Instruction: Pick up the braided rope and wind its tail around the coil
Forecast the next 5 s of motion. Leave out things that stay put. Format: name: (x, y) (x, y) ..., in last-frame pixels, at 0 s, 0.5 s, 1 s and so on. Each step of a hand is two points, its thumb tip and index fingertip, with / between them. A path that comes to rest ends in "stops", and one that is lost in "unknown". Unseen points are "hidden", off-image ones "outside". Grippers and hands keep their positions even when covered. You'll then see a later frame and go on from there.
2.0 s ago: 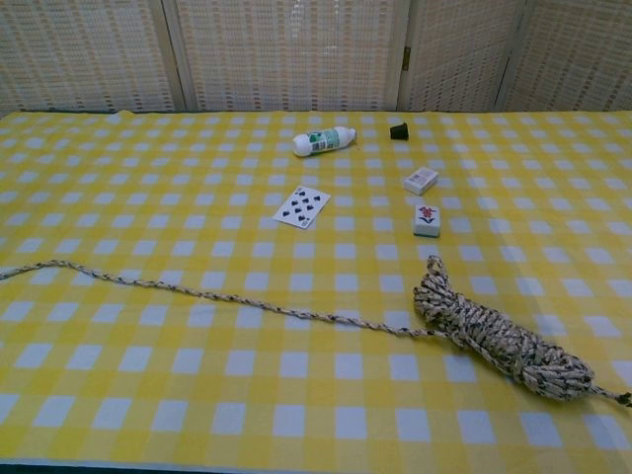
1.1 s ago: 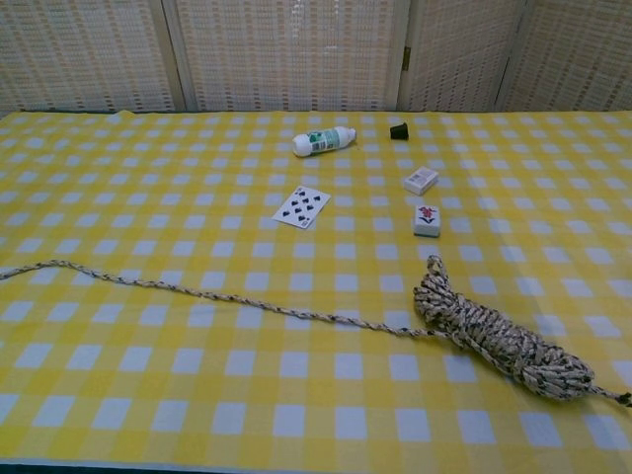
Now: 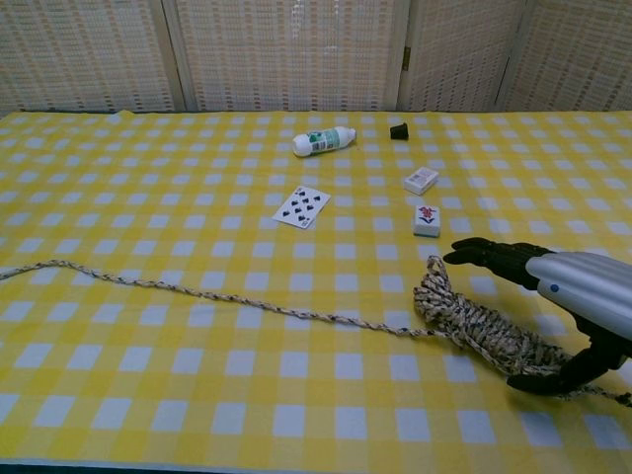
braided rope coil: (474, 331) (464, 307) (462, 303) (457, 299) (455, 297) (450, 270) (449, 210) (454, 194) (457, 196) stops
left robot hand: outside outside outside outside outside outside (0, 239)/(19, 200) (60, 259)/(78, 228) (86, 268)/(95, 248) (88, 271)/(91, 260) (91, 267)/(93, 262)
right robot hand: (508, 381)/(443, 258) (549, 334)/(495, 223) (537, 337)/(487, 259) (522, 317)/(488, 275) (513, 309)/(486, 283) (506, 275)/(480, 253) (506, 212)/(477, 189) (510, 195)/(481, 172) (513, 197)/(484, 175) stops

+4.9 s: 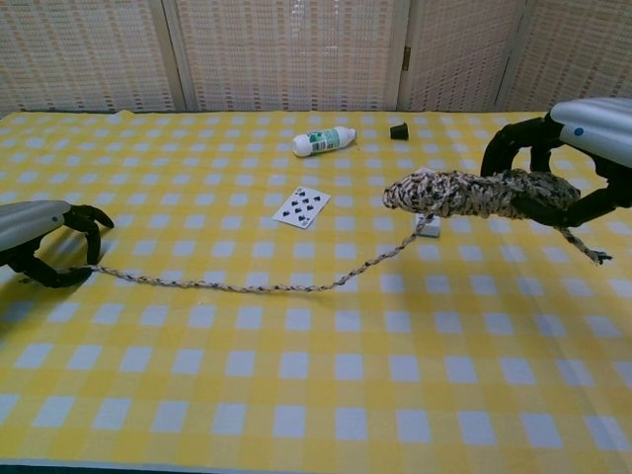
braided rope coil: (457, 199) (457, 198) (392, 219) (307, 243) (261, 216) (302, 109) (383, 47) (370, 47) (294, 149) (251, 237) (237, 225)
left robot hand: (91, 270)/(93, 264) (92, 258)/(92, 253) (117, 191)/(116, 186) (216, 102)/(216, 95) (239, 118)/(239, 111) (151, 165)/(151, 157) (105, 200)/(104, 193) (112, 186)/(112, 180) (150, 162)/(152, 154) (219, 148)/(219, 141) (260, 143)/(260, 136)
right robot hand: (512, 201)/(484, 179) (513, 199)/(485, 177) (460, 225)/(427, 197) (357, 253)/(334, 224) (293, 228)/(283, 199) (324, 128)/(326, 101) (398, 34)/(405, 9) (388, 50)/(390, 6) (342, 164)/(321, 121) (293, 248)/(272, 214) (260, 238)/(254, 207)

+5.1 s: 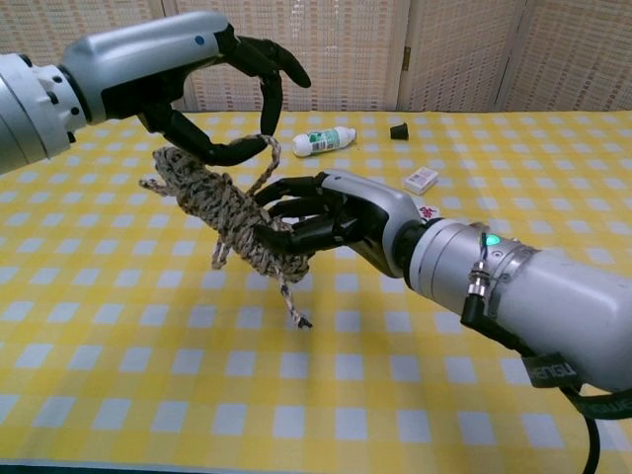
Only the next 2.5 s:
braided rope coil: (235, 217) (312, 104) (352, 57) (352, 41) (373, 61) (411, 69)
left robot hand: (267, 142)/(267, 135) (230, 145)/(228, 138) (203, 153)/(201, 145) (195, 170)/(213, 153) (117, 195)/(151, 136) outside
right robot hand: (254, 231)/(252, 200) (324, 118)/(331, 105) (366, 59)/(373, 39) (366, 45)/(369, 9) (390, 64)/(385, 27) (440, 76)/(427, 39)

